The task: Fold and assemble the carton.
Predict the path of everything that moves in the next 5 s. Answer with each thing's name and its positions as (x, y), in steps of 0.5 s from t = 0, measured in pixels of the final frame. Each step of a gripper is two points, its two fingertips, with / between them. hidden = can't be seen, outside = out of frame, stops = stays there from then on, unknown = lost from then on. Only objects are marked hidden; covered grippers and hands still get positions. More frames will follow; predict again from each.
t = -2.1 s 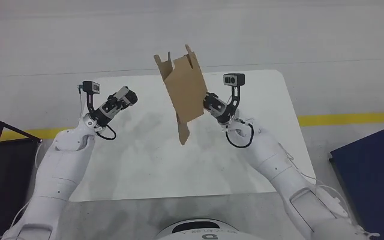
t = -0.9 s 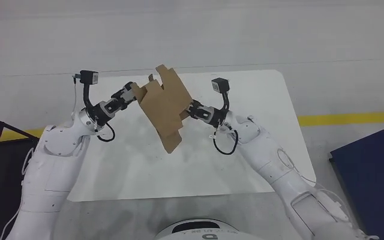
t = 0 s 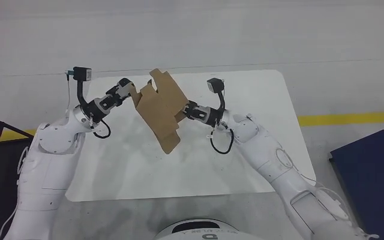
brown cardboard carton: (161, 108) (160, 111) (159, 112) (160, 112) (166, 104) (176, 86) (177, 95) (172, 100) (172, 99) (171, 102) (181, 108)
robot's left gripper: (132, 83)/(131, 88) (137, 87)/(143, 91) (139, 89)/(150, 95) (136, 88)/(154, 96) (130, 93)/(139, 95) (158, 104)/(153, 104) (169, 96)/(161, 89) (167, 94)/(159, 85) (165, 93)/(156, 83) (166, 94)/(157, 85) (166, 95)/(158, 86)
robot's right gripper: (171, 103)/(171, 103) (168, 106)/(168, 105) (168, 106)/(168, 106) (170, 104)/(170, 104) (178, 98)/(178, 98) (188, 84)/(188, 84) (187, 92)/(187, 92) (170, 108)/(191, 94) (171, 108)/(191, 93) (173, 102)/(199, 84) (180, 94)/(185, 91)

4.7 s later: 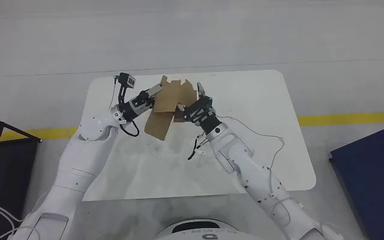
brown cardboard carton: (170, 104) (188, 110) (203, 104) (203, 104) (203, 104) (202, 104) (197, 104) (190, 98) (187, 92) (185, 88) (183, 86)
robot's left gripper: (167, 95)/(158, 86) (166, 96)/(158, 87) (154, 95)/(147, 87) (125, 106)/(124, 96) (128, 111)/(127, 106) (133, 112)/(133, 107) (132, 113)/(133, 108) (133, 112)/(133, 108) (133, 108)/(130, 104) (153, 110)/(155, 113) (164, 106)/(167, 109)
robot's right gripper: (172, 103)/(198, 84) (183, 93)/(183, 93) (190, 91)/(209, 81) (213, 94)/(239, 88) (217, 85)/(230, 91) (212, 88)/(221, 93) (208, 90)/(213, 93) (201, 85)/(201, 85) (201, 76)/(201, 76) (212, 72)/(212, 72) (210, 73)/(209, 73)

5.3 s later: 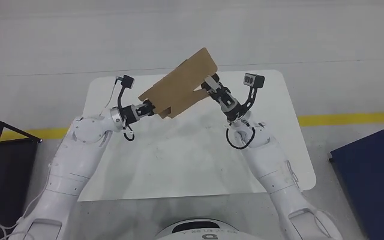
brown cardboard carton: (181, 86) (172, 89) (166, 91) (165, 99) (163, 107) (163, 108) (163, 109) (167, 97) (187, 79) (198, 81) (187, 93)
robot's left gripper: (163, 100)/(168, 103) (156, 93)/(157, 96) (156, 93)/(155, 95) (155, 93)/(154, 94) (151, 92)/(152, 93) (150, 93)/(150, 93) (147, 93)/(146, 93) (131, 94)/(128, 92) (120, 91)/(117, 91) (118, 86)/(114, 86) (108, 75)/(115, 83)
robot's right gripper: (206, 76)/(206, 76) (200, 81)/(200, 81) (188, 86)/(187, 85) (180, 96)/(176, 93) (168, 112)/(167, 109) (165, 122)/(164, 121) (169, 117)/(169, 116) (181, 101)/(181, 101) (207, 83)/(207, 83) (217, 80)/(216, 80) (205, 100)/(204, 100)

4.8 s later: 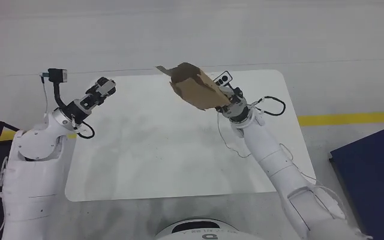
brown cardboard carton: (196, 87) (173, 101) (176, 98) (177, 100) (179, 103) (180, 102) (180, 99) (177, 100) (173, 105) stops
robot's left gripper: (111, 82)/(112, 84) (109, 66)/(123, 80) (106, 65)/(120, 77) (119, 71)/(139, 82) (132, 83)/(157, 97) (132, 83)/(157, 96) (115, 93)/(136, 101) (123, 95)/(143, 106) (137, 95)/(159, 107) (116, 90)/(134, 96) (119, 81)/(145, 88)
robot's right gripper: (218, 87)/(218, 87) (186, 105)/(186, 105) (184, 106)/(184, 106) (177, 117)/(177, 117) (175, 114)/(175, 114) (174, 114)/(174, 114) (174, 111)/(174, 111) (169, 112)/(169, 111) (164, 117)/(165, 117) (170, 114)/(170, 114) (166, 117)/(166, 117)

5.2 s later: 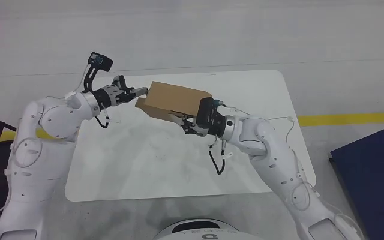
robot's left gripper: (123, 81)/(149, 93) (133, 82)/(159, 99) (109, 85)/(133, 93) (134, 92)/(150, 96) (135, 82)/(153, 86) (136, 79)/(151, 85) (132, 76)/(147, 88) (136, 77)/(153, 93) (142, 80)/(158, 99) (143, 83)/(157, 104) (146, 85)/(161, 107)
robot's right gripper: (167, 115)/(168, 115) (168, 112)/(169, 111) (173, 109)/(173, 109) (170, 112)/(170, 111) (173, 113)/(173, 113) (173, 112)/(173, 112) (171, 112)/(171, 112) (168, 114)/(168, 113) (167, 113)/(167, 113) (169, 116)/(169, 115) (166, 116)/(166, 116)

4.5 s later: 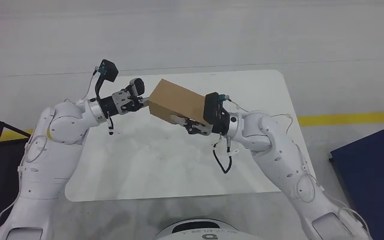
brown cardboard carton: (179, 104) (183, 101) (186, 99) (192, 98) (208, 114) (204, 130) (196, 133) (196, 133) (195, 133) (194, 134) (193, 137)
robot's left gripper: (143, 83)/(157, 104) (146, 85)/(161, 107) (135, 83)/(149, 100) (118, 86)/(128, 96) (110, 91)/(118, 98) (124, 97)/(133, 105) (125, 99)/(134, 107) (126, 102)/(134, 109) stops
robot's right gripper: (169, 116)/(169, 115) (166, 116)/(166, 116) (171, 113)/(171, 112) (178, 108)/(179, 108) (208, 128)/(208, 127) (201, 139)/(205, 131) (184, 141)/(199, 107) (194, 134)/(208, 100) (196, 147)/(202, 114) (192, 137)/(196, 121) (195, 141)/(200, 125)

